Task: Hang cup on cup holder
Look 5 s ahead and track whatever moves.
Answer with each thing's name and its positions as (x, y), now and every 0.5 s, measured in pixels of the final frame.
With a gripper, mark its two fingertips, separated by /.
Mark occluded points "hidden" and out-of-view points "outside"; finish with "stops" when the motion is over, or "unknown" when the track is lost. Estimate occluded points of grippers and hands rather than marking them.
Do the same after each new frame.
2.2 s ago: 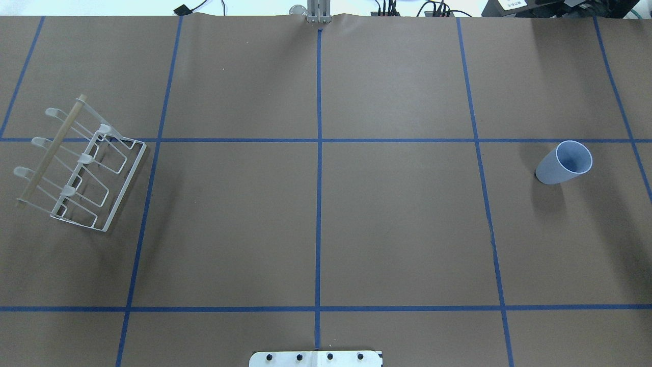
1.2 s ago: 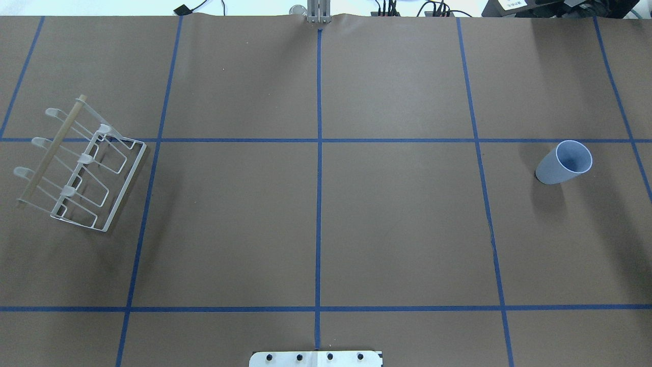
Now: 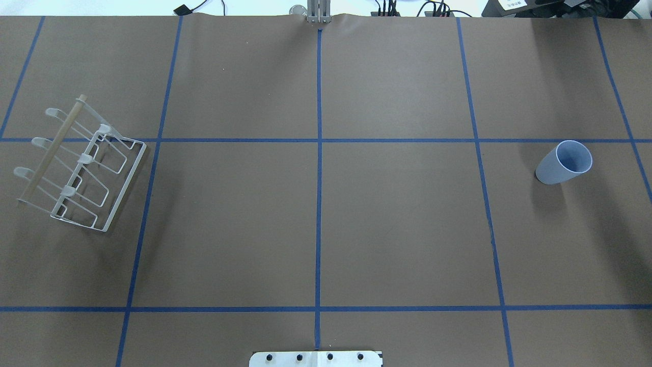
light blue cup: (563, 163) (563, 163) (563, 163) (563, 163) (563, 163) (559, 160) (539, 142) (492, 106) (448, 92) (425, 91) (402, 101)
robot's left gripper: outside outside outside outside outside outside outside outside outside (12, 70)/(27, 48) (114, 73)/(115, 32)
robot's right gripper: outside (629, 129)/outside (597, 141)/(633, 137) (579, 147)/(613, 143) (571, 155)/(604, 150) (571, 160)/(574, 159) (557, 140)/(558, 140) (504, 107)/(505, 107) (464, 98)/(465, 98) (440, 102)/(441, 103) (419, 116)/(419, 117)

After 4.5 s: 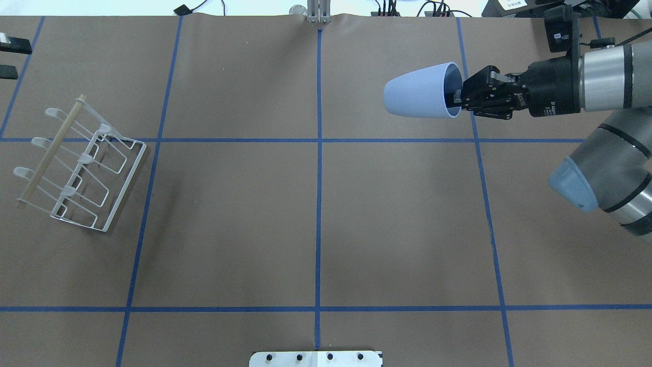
light blue cup: (424, 91) (401, 101) (375, 119) (363, 132) (358, 139) (352, 147) (347, 153) (344, 154) (346, 153) (344, 149) (315, 127)
robot's left gripper: (16, 70)/(30, 48) (119, 74)/(120, 31) (242, 115)/(237, 65) (298, 141)/(291, 90) (310, 152)/(304, 101) (315, 158)/(310, 107) (321, 168)/(318, 119) (325, 173)/(322, 126) (325, 171)/(323, 134) (323, 168)/(321, 130) (307, 129)/(310, 94)
robot's right gripper: (440, 103)/(441, 104) (418, 116)/(418, 117) (387, 136)/(387, 137) (379, 146)/(379, 148) (374, 154)/(374, 155) (368, 164)/(368, 165) (363, 167)/(363, 168) (361, 167)/(361, 168) (364, 156)/(365, 171) (397, 104)/(397, 134) (446, 75)/(461, 90)

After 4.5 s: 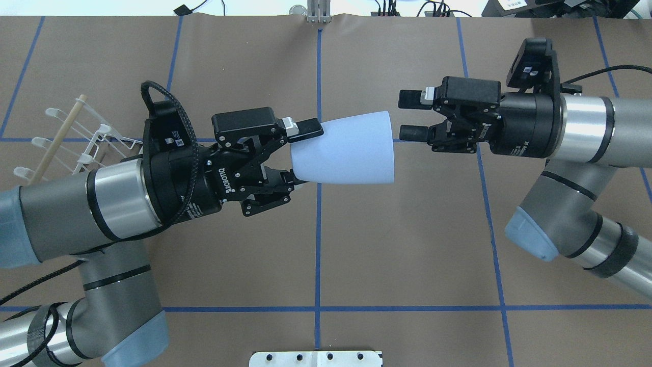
light blue cup: (344, 149) (314, 126) (283, 103) (235, 97) (170, 105) (122, 117) (103, 103) (99, 101) (98, 108) (98, 114) (97, 119)
robot's left gripper: (322, 167)/(321, 129) (306, 128)/(310, 93) (276, 105)/(295, 79) (202, 82)/(232, 67) (142, 88)/(179, 84) (90, 95)/(131, 102) (73, 78)/(112, 87) (77, 75)/(113, 83) (76, 81)/(111, 90) (75, 93)/(110, 101) (73, 97)/(108, 106)
robot's right gripper: (398, 101)/(399, 131) (449, 75)/(465, 89) (516, 77)/(547, 79) (594, 94)/(632, 87) (629, 104)/outside (635, 112)/outside outside outside stops

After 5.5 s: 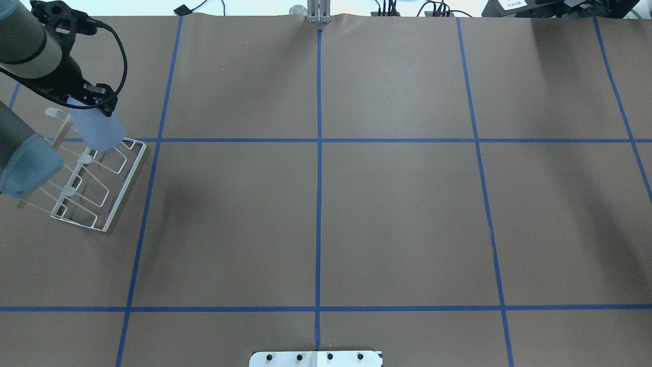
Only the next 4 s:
light blue cup: (97, 122) (120, 141) stops
robot's left gripper: (74, 102)/(109, 111) (64, 108)/(108, 118) (41, 97)/(85, 107) outside/(5, 79) outside outside outside stops

